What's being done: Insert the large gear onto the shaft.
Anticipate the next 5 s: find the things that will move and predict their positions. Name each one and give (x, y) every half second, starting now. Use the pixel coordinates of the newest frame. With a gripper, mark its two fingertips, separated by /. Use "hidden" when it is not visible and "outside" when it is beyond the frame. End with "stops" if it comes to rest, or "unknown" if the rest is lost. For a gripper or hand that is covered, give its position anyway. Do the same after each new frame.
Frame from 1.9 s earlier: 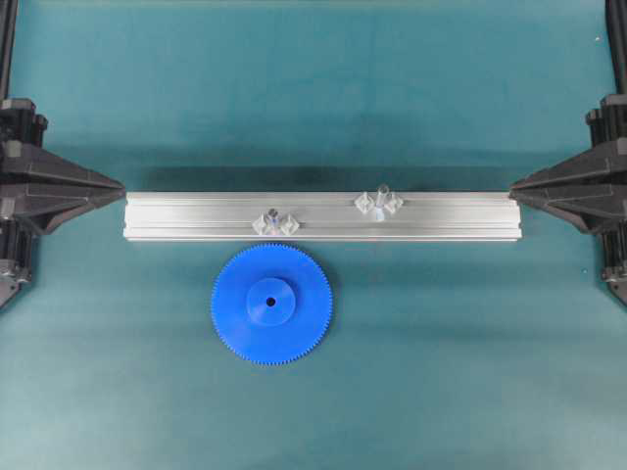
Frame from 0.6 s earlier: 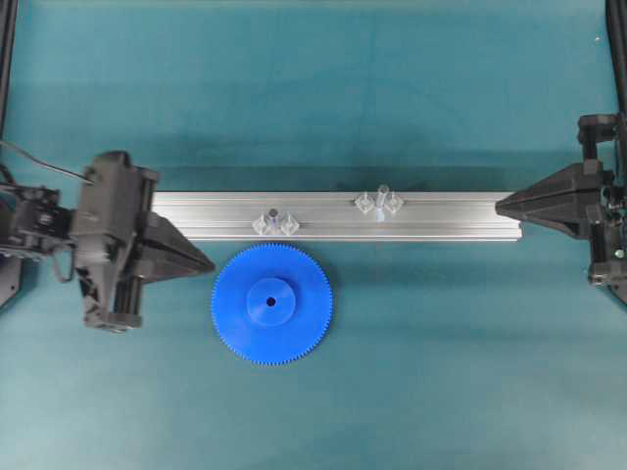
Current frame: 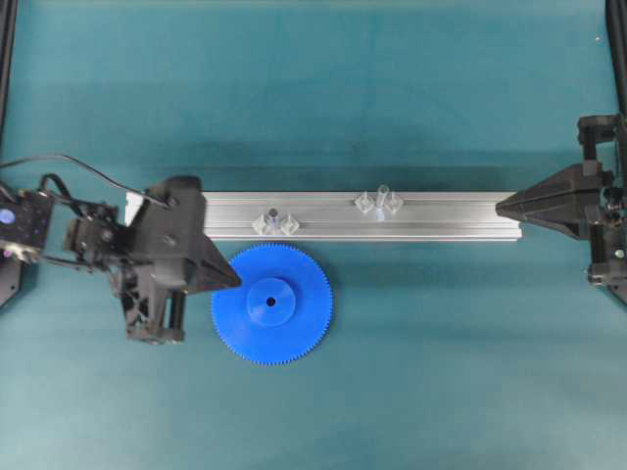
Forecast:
robot's left gripper: (229, 281)/(229, 286) (249, 295)/(248, 300) (261, 301)/(261, 305) (263, 303)/(263, 307) (267, 304)/(267, 308) (266, 302)/(266, 306) (272, 297)/(272, 301) (281, 270)/(274, 330) (277, 259)/(274, 324) (276, 265)/(273, 329) (274, 267)/(271, 331)

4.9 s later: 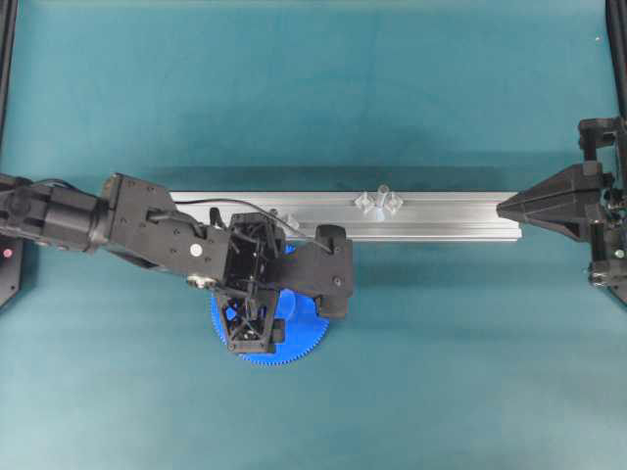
large blue gear: (271, 304) (271, 304) (271, 304) (271, 304) (271, 304) (271, 304) (271, 304) (270, 304) (269, 306) (280, 305) (301, 283)
robot's left gripper: (275, 266)/(273, 330) (272, 268)/(269, 332) (276, 271)/(274, 335) (277, 274)/(274, 338) (268, 277)/(265, 340) (269, 277)/(265, 340) (266, 282)/(263, 333) (266, 281)/(263, 333) (270, 280)/(265, 332) (289, 275)/(280, 329) (313, 243)/(306, 300)

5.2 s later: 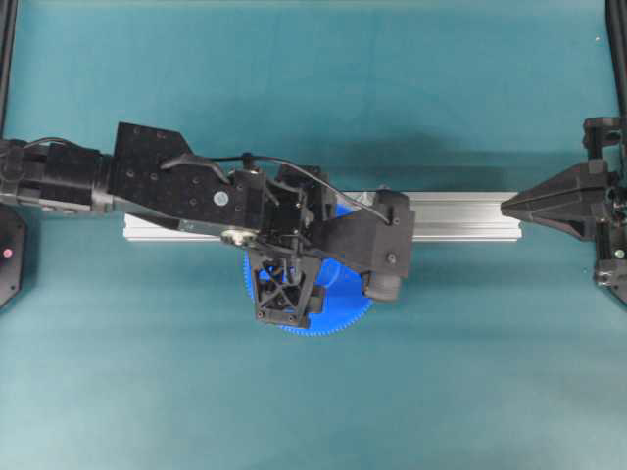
large blue gear: (310, 269) (331, 228) (353, 197) (371, 187) (385, 188) stops
robot's left gripper: (321, 233)/(312, 291) (336, 193)/(326, 251) (361, 157)/(348, 215) (382, 151)/(371, 208) (396, 156)/(386, 212) (396, 155)/(387, 210) (395, 161)/(386, 215) (401, 161)/(392, 214) (394, 153)/(387, 206) (385, 151)/(378, 204) (389, 149)/(382, 202)

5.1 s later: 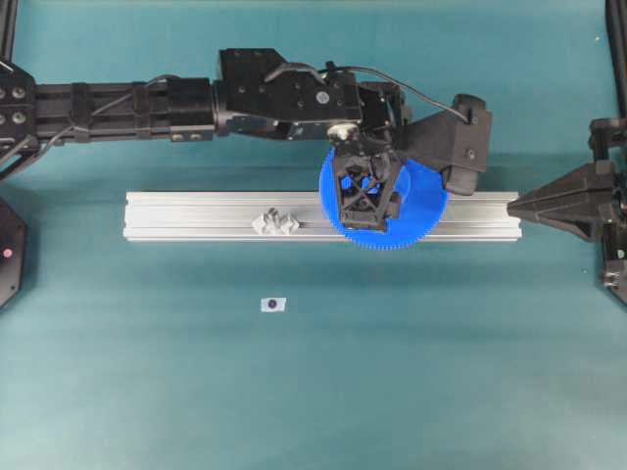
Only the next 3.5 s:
robot's left gripper: (390, 149)/(383, 202) (391, 149)/(384, 202) (393, 145)/(385, 207) (393, 149)/(384, 211) (395, 152)/(385, 215) (395, 148)/(387, 212) (400, 138)/(393, 206) (400, 128)/(396, 200)

